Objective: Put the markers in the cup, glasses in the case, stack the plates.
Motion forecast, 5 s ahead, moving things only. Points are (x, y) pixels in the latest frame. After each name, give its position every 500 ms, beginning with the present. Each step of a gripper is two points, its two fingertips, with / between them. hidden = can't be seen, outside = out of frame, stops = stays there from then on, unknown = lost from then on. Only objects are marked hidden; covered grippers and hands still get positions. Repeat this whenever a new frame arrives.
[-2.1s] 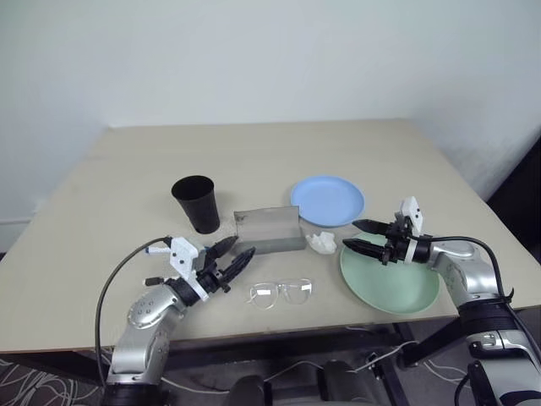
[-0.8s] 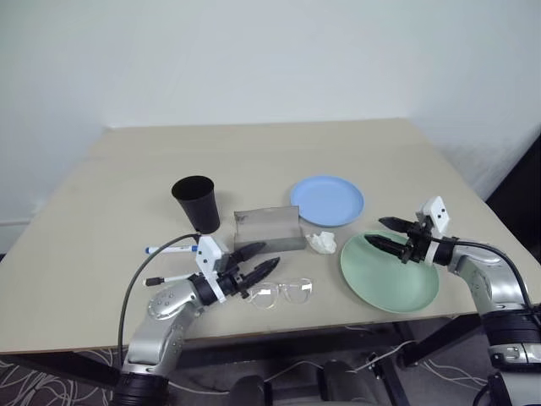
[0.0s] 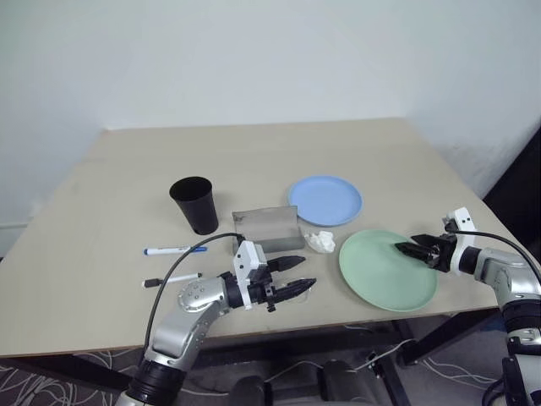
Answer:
green plate: (388, 271) (386, 262) (367, 223) (344, 187) (329, 200) (319, 199) stops
crumpled white tissue: (321, 243) (321, 243) (320, 242) (318, 242) (316, 242) (313, 242) (313, 241) (313, 234) (317, 212) (324, 200) (319, 211)
blue-capped marker: (176, 250) (176, 250) (175, 251) (173, 252) (169, 253) (167, 255) (167, 255) (167, 255) (167, 255) (167, 255) hidden
left gripper: (306, 259)/(316, 280) (306, 259)/(316, 280) (305, 258)/(315, 279) (303, 256)/(313, 277) (296, 253)/(307, 273) (272, 239)/(283, 256) (256, 230)/(269, 246) (260, 234)/(272, 250) (261, 235)/(273, 251) (263, 237)/(276, 253) (272, 256)/(275, 278)
right gripper: (411, 237)/(395, 244) (403, 236)/(399, 239) (391, 198)/(388, 202) (375, 167)/(373, 171) (365, 173)/(362, 178) (355, 187)/(345, 196) (327, 226)/(320, 240) (319, 231)/(311, 245) (321, 213)/(316, 218) (331, 187)/(319, 198) (324, 213)/(319, 229)

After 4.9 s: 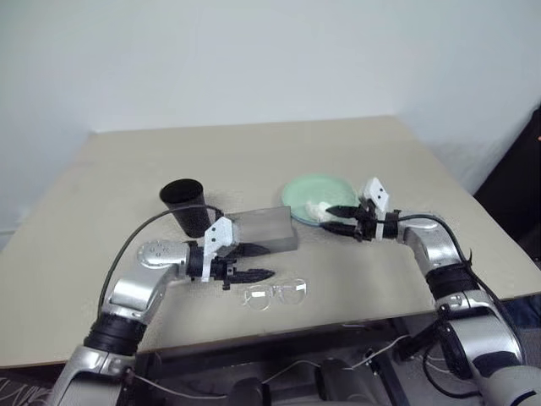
green plate: (317, 199) (317, 199) (326, 200) stops
crumpled white tissue: (319, 211) (319, 211) (325, 211) stops
clear glasses: (274, 293) (274, 293) (280, 293) (278, 266) (270, 220) (272, 233) (270, 235) (270, 235) hidden hidden hidden
gray glasses case: (260, 231) (260, 231) (268, 230) (269, 230) (271, 230) (271, 230) (271, 230) (271, 230) (272, 240) stops
black-capped marker: (164, 285) (164, 285) (172, 279) (173, 278) (176, 277) (176, 277) (176, 277) hidden (176, 277) stops
left gripper: (270, 250)/(276, 273) (276, 277)/(270, 299) (277, 287)/(276, 293) (275, 264)/(275, 269) (267, 219)/(268, 223) (266, 232)/(265, 239) (273, 186)/(274, 192) (269, 203)/(269, 207) (269, 222)/(270, 226) (253, 245)/(253, 250) (234, 256)/(231, 267)
right gripper: (325, 210)/(320, 225) (318, 225)/(314, 243) (316, 229)/(312, 248) (313, 232)/(309, 251) (311, 233)/(308, 251) (312, 232)/(308, 250) (310, 232)/(307, 250) (313, 226)/(309, 244) (316, 222)/(311, 239) (311, 222)/(306, 239) (309, 222)/(304, 240)

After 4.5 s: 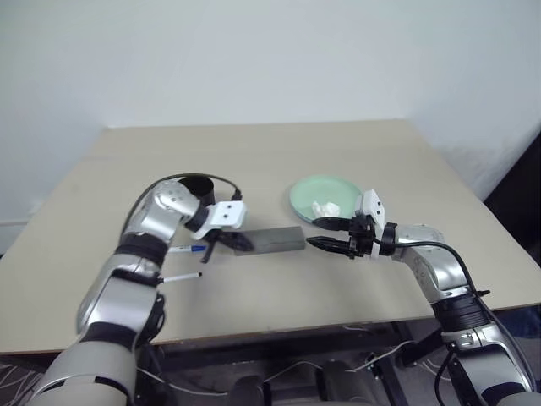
black-capped marker: (172, 278) (174, 278) (175, 277) (176, 277) (177, 267) (178, 267) (210, 228) (219, 162) (202, 167) (206, 205) hidden
left gripper: (253, 245)/(253, 250) (234, 256)/(231, 267) (215, 267)/(210, 285) (207, 271)/(201, 292) (202, 256)/(196, 276) (200, 261)/(195, 275) (224, 215)/(222, 224) (221, 141)/(224, 146) (199, 135)/(206, 140) (191, 145)/(208, 158) (174, 173)/(182, 195)

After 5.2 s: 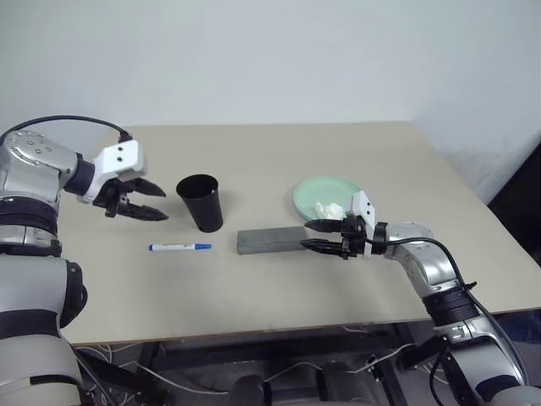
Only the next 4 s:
blue-capped marker: (180, 247) (180, 247) (180, 247) (193, 249) (206, 225) (209, 162) (207, 182) (203, 200) (203, 199)
left gripper: (166, 195)/(168, 217) (176, 218)/(177, 239) (187, 241)/(186, 260) (202, 245)/(200, 257) (214, 219)/(213, 224) (211, 153)/(215, 156) (203, 140)/(220, 150) (205, 149)/(229, 167) (212, 193)/(234, 211)
right gripper: (303, 225)/(300, 243) (304, 225)/(300, 243) (304, 226)/(300, 244) (304, 226)/(300, 244) (304, 225)/(299, 243) (303, 224)/(298, 243) (303, 224)/(298, 243) (302, 222)/(297, 240) (319, 221)/(312, 237)

